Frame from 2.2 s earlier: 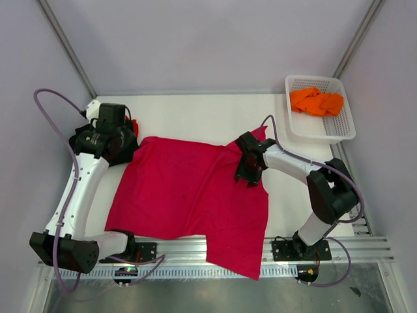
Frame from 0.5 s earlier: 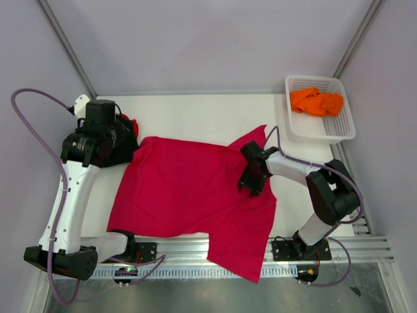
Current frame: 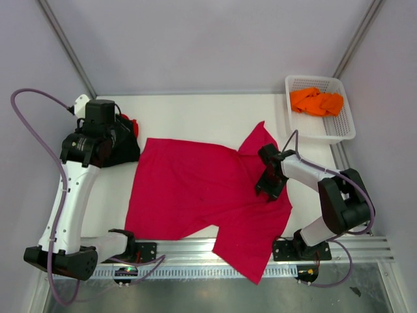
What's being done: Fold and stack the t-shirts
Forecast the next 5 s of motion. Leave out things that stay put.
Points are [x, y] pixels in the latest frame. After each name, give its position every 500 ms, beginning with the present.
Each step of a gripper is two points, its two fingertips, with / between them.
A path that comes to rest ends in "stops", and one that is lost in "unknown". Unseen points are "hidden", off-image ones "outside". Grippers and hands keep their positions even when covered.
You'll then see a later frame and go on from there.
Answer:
robot's left gripper: [116, 135]/[122, 128] [117, 137]/[124, 131] [118, 137]/[124, 131] [116, 138]/[122, 131] [117, 138]/[123, 131] [117, 138]/[123, 131] [116, 138]/[123, 131] [117, 138]/[123, 132] [118, 140]/[124, 133] [118, 140]/[124, 133] [122, 143]/[129, 137]
robot's right gripper: [259, 196]/[268, 201] [254, 165]/[263, 169] [248, 157]/[256, 162] [242, 147]/[250, 153] [245, 157]/[253, 163] [249, 154]/[257, 159] [258, 154]/[265, 160] [257, 153]/[264, 158] [256, 149]/[264, 154] [260, 152]/[261, 153] [260, 151]/[260, 151]

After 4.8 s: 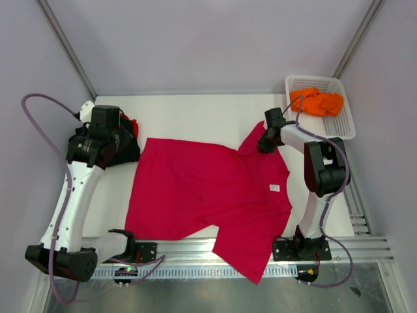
robot's left gripper: [119, 141]/[126, 135] [131, 144]/[137, 140] [142, 130]/[148, 126] [146, 128]/[152, 125] [147, 137]/[152, 134] [150, 144]/[156, 137] [149, 138]/[155, 129] [147, 145]/[152, 136] [148, 145]/[152, 137] [149, 141]/[149, 141] [148, 135]/[148, 135]
robot's right gripper: [260, 151]/[260, 151] [265, 145]/[265, 145] [268, 137]/[268, 137] [270, 133]/[270, 133] [270, 132]/[270, 132] [270, 132]/[270, 132] [270, 132]/[270, 132] [270, 132]/[270, 132] [271, 130]/[271, 130] stops

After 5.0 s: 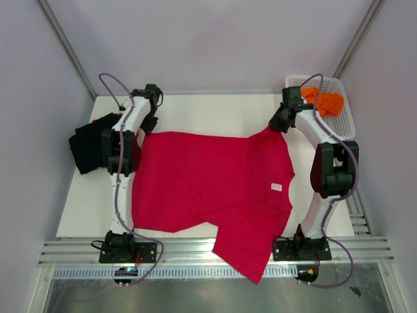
crimson t-shirt: [215, 189] [212, 185] [211, 186] [211, 191] [211, 195] [211, 199] [211, 200] stops
robot's left gripper: [148, 134]/[148, 134] [142, 126]/[142, 126] [138, 127]/[138, 127] [139, 141]/[139, 141] [136, 146]/[136, 146] [139, 156]/[139, 156] [137, 161]/[137, 161] [137, 167]/[137, 167] [134, 177]/[134, 177] [133, 178]/[133, 178] [128, 184]/[139, 176]
robot's right gripper: [271, 128]/[271, 128] [271, 125]/[271, 125] [272, 120]/[272, 120] [272, 134]/[272, 134] [273, 138]/[273, 138] [275, 146]/[275, 146] [273, 154]/[273, 154] [273, 167]/[273, 167] [272, 170]/[272, 170] [276, 177]/[276, 177] [274, 184]/[279, 187]

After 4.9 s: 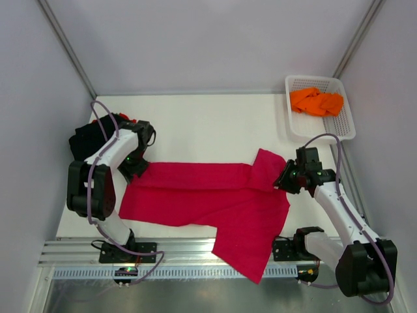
robot's left gripper: [129, 183]/[137, 177] [128, 185]/[141, 175] [140, 184]/[153, 173] [144, 184]/[156, 173] stops
robot's right gripper: [274, 184]/[278, 187] [274, 184]/[280, 187] [271, 179]/[277, 183] [270, 178]/[276, 182] [278, 175]/[285, 179] [272, 168]/[277, 173] [272, 173]/[278, 177] [273, 178]/[276, 181] [274, 177]/[274, 177] [278, 184]/[283, 187] [276, 184]/[282, 188]

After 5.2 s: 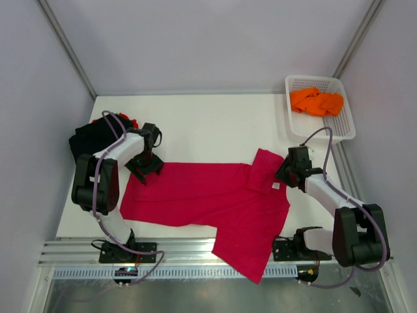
robot's right gripper: [276, 175]/[282, 179] [275, 168]/[281, 172] [276, 171]/[276, 171] [277, 167]/[277, 167] [284, 172]/[284, 172] [287, 182]/[287, 182] [290, 188]/[290, 188] [288, 197]/[288, 197] [286, 201]/[286, 201] [285, 203]/[285, 204] [286, 200]/[290, 206]

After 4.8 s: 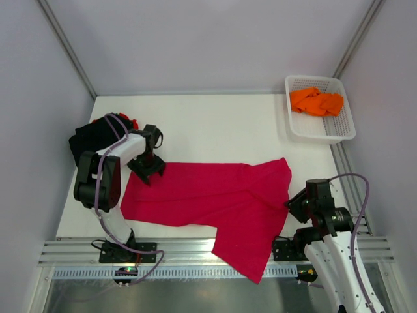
crimson t-shirt: [213, 204] [213, 204] [213, 204] [213, 204] [213, 204] [211, 201] [208, 193] [208, 187] stops
robot's left gripper: [149, 185]/[160, 176] [150, 180]/[161, 170] [161, 144]/[175, 133] [164, 134]/[177, 123] [166, 131]/[179, 119] [162, 127]/[175, 114] [155, 125]/[170, 113] [154, 126]/[170, 114] [157, 128]/[172, 116] stops
robot's right gripper: [285, 204]/[289, 210] [275, 183]/[280, 188] [234, 160]/[240, 162] [226, 161]/[232, 162] [224, 181]/[230, 182] [218, 173]/[223, 174] [213, 158]/[218, 158] [221, 149]/[226, 149] [236, 151]/[242, 152] [246, 159]/[253, 161] [261, 155]/[267, 158]

